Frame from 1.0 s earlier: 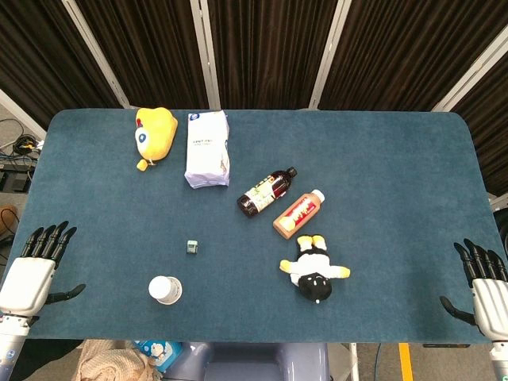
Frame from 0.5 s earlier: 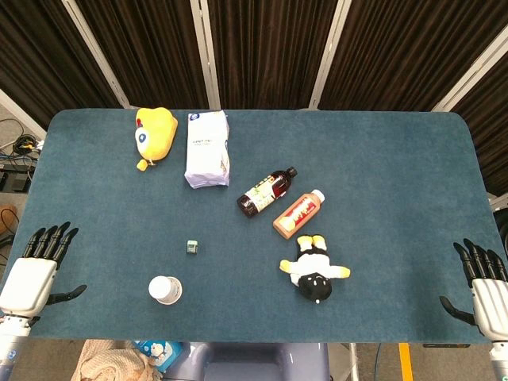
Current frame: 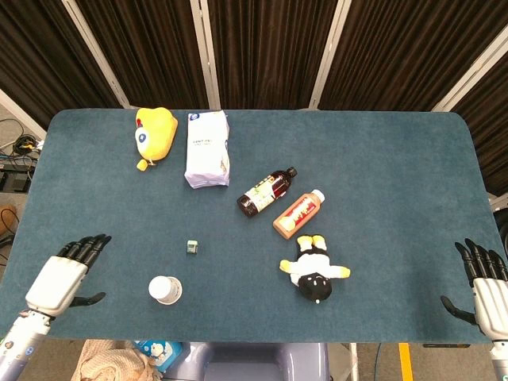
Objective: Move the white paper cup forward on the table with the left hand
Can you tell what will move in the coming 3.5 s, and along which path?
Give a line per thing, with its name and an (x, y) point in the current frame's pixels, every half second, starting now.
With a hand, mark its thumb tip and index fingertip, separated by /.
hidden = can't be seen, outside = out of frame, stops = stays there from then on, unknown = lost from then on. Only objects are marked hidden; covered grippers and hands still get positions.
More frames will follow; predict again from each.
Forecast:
white paper cup: (165, 290) (166, 289) (169, 287) (176, 276) (188, 256) (193, 246) stops
left robot hand: (104, 294)/(110, 237) (139, 299)/(153, 251) (160, 297)/(172, 262) (169, 286)/(177, 259) (182, 265)/(188, 238) (188, 255)/(192, 228) (180, 261)/(191, 215) (129, 267)/(131, 211)

